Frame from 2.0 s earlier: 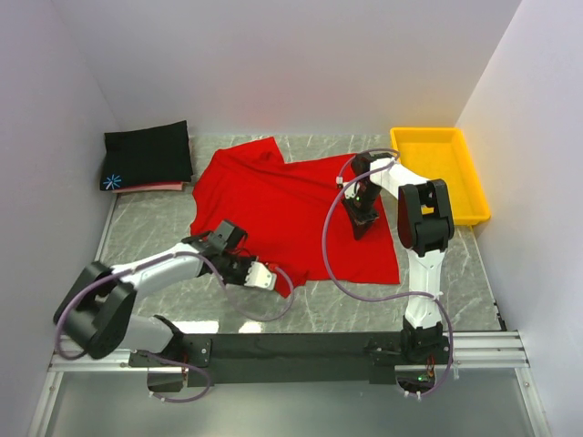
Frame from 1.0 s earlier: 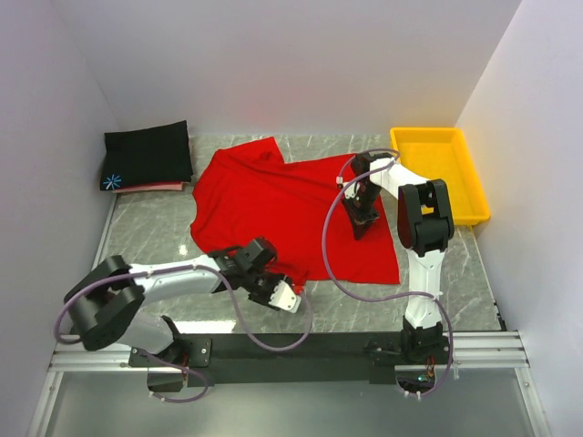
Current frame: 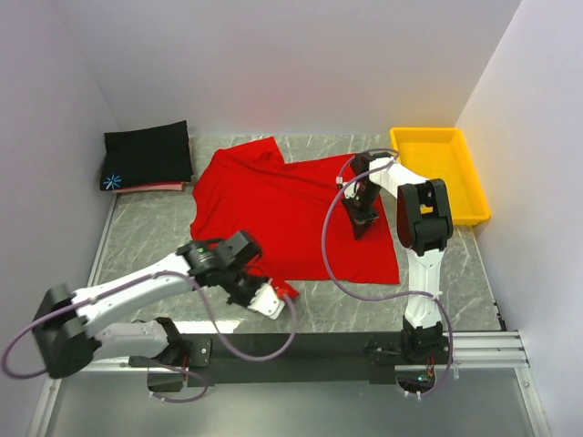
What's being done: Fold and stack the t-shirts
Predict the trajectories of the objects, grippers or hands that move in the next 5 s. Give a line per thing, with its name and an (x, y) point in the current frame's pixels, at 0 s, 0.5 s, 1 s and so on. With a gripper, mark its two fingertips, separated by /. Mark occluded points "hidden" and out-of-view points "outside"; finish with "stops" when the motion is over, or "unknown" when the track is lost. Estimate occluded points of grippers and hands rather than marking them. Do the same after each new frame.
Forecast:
red t-shirt: (291, 217) (286, 225) (285, 229) (286, 235) (287, 243) stops
robot's left gripper: (263, 307)/(263, 307) (228, 333)/(225, 338) (223, 268)/(223, 272) (205, 244)/(206, 244) (193, 273)/(193, 273) (200, 229)/(202, 230) (194, 256)/(195, 256) (192, 194)/(200, 196) (202, 190)/(211, 192) (202, 190)/(212, 192) (207, 186)/(219, 188)
robot's right gripper: (356, 239)/(356, 239) (357, 239)/(357, 239) (367, 237)/(367, 237) (373, 246)/(373, 246) (379, 283)/(379, 283) (366, 219)/(366, 219) (361, 218)/(361, 218) (361, 199)/(365, 198) (369, 180)/(378, 178) (370, 182)/(379, 181) (372, 183)/(372, 183)

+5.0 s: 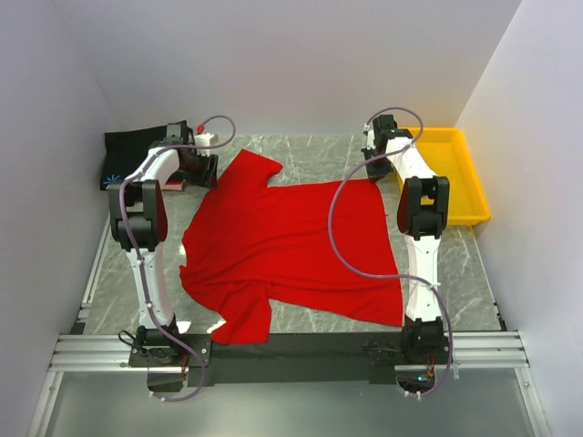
robot's left gripper: (206, 186)/(218, 188) (214, 184)/(226, 187) (229, 180)/(229, 180) (218, 167)/(218, 167) (216, 159)/(216, 159) (211, 162)/(211, 162) (205, 188)/(205, 188) (206, 213)/(206, 213) stops
robot's right gripper: (372, 183)/(372, 183) (372, 183)/(372, 183) (372, 183)/(372, 183) (371, 173)/(371, 173) (375, 164)/(375, 164) (377, 167)/(377, 167) (378, 188)/(378, 188) (376, 203)/(376, 203) stops

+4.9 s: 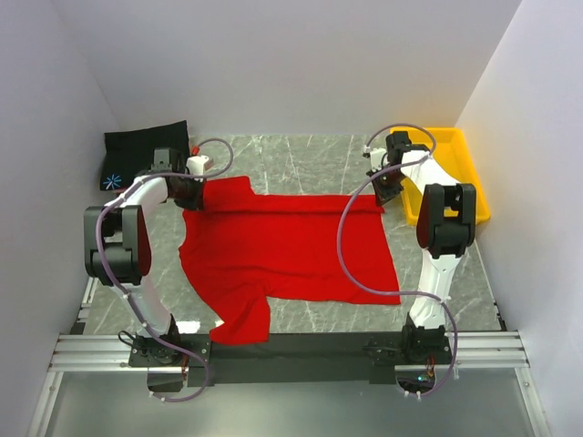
robot's left gripper: (204, 208)/(204, 208) (198, 208)/(210, 212) (207, 170)/(219, 174) (225, 178)/(238, 184) (232, 181)/(232, 181) (226, 182)/(226, 182) (232, 248)/(235, 251) (227, 237)/(238, 246) (223, 234)/(234, 241) (226, 229)/(237, 235) (226, 230)/(237, 235)
robot's right gripper: (378, 205)/(378, 205) (374, 212)/(381, 209) (371, 192)/(373, 191) (370, 195)/(372, 195) (370, 195)/(371, 195) (371, 204)/(372, 204) (373, 208)/(375, 207) (362, 210)/(367, 209) (366, 221)/(367, 221) (367, 195)/(368, 194) (370, 210)/(371, 210)

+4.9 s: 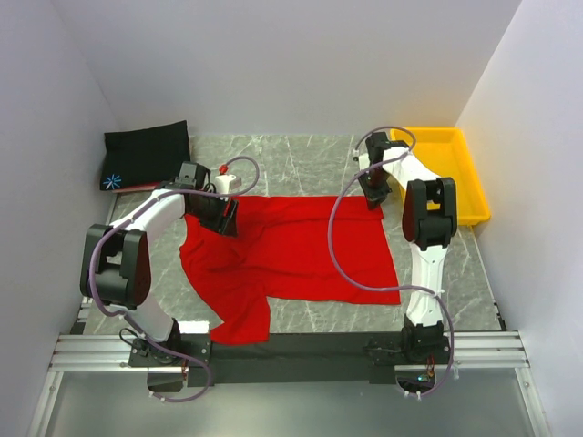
red t-shirt: (282, 255) (282, 255) (282, 255) (282, 255) (280, 236) (278, 227) (278, 227) (278, 227) (278, 227) (281, 227) (285, 228)
robot's left gripper: (226, 230)/(237, 235) (224, 228)/(235, 233) (213, 207)/(225, 211) (214, 218)/(219, 219) (220, 189)/(225, 189) (216, 180)/(227, 181) (229, 201)/(240, 202) (249, 210)/(258, 211) (218, 205)/(228, 206) (206, 229)/(215, 231) (203, 235)/(217, 242)
robot's right gripper: (370, 209)/(371, 209) (374, 227)/(375, 227) (371, 210)/(372, 210) (357, 210)/(357, 210) (360, 185)/(360, 185) (358, 173)/(360, 171) (357, 192)/(357, 192) (360, 199)/(360, 199) (362, 223)/(362, 223) (368, 230)/(368, 230) (370, 232)/(372, 230)

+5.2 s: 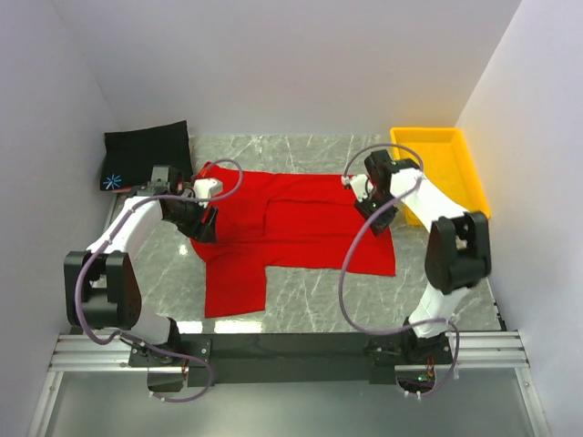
red t-shirt: (285, 229) (285, 229) (285, 229) (286, 231) (286, 232) (286, 232) (286, 232) (285, 234) (276, 244) (275, 239) (276, 229)
robot's left gripper: (206, 233)/(217, 240) (205, 244)/(213, 253) (208, 253)/(213, 262) (221, 283)/(222, 291) (221, 269)/(223, 282) (215, 265)/(219, 278) (214, 266)/(218, 276) (214, 272)/(215, 272) (208, 286)/(208, 286) (204, 270)/(204, 270) (203, 249)/(203, 249)
robot's right gripper: (375, 235)/(377, 234) (379, 269)/(380, 267) (382, 278)/(384, 275) (382, 278)/(383, 275) (381, 272)/(383, 268) (382, 277)/(385, 270) (387, 273)/(387, 273) (388, 272)/(388, 272) (387, 269)/(387, 269) (391, 263)/(391, 263) (386, 237)/(386, 237)

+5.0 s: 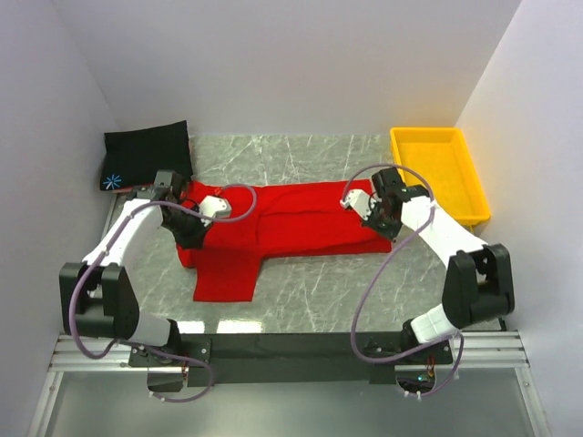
red t-shirt: (276, 229) (276, 225) (276, 222) (276, 221) (276, 221) (276, 221) (276, 221) (276, 221) (279, 217) stops
robot's left gripper: (203, 247)/(203, 247) (206, 230)/(206, 230) (207, 224)/(207, 224) (208, 223)/(208, 223) (200, 212)/(209, 220) (213, 260)/(219, 272) (219, 262)/(223, 270) (224, 262)/(224, 262) (225, 199)/(225, 199) (220, 180)/(220, 180) (222, 201)/(222, 201)
robot's right gripper: (386, 236)/(386, 236) (381, 224)/(381, 224) (378, 222)/(378, 222) (377, 217)/(377, 217) (375, 209)/(380, 204) (377, 216)/(382, 212) (379, 217)/(384, 213) (375, 217)/(379, 213) (373, 206)/(376, 203) stops

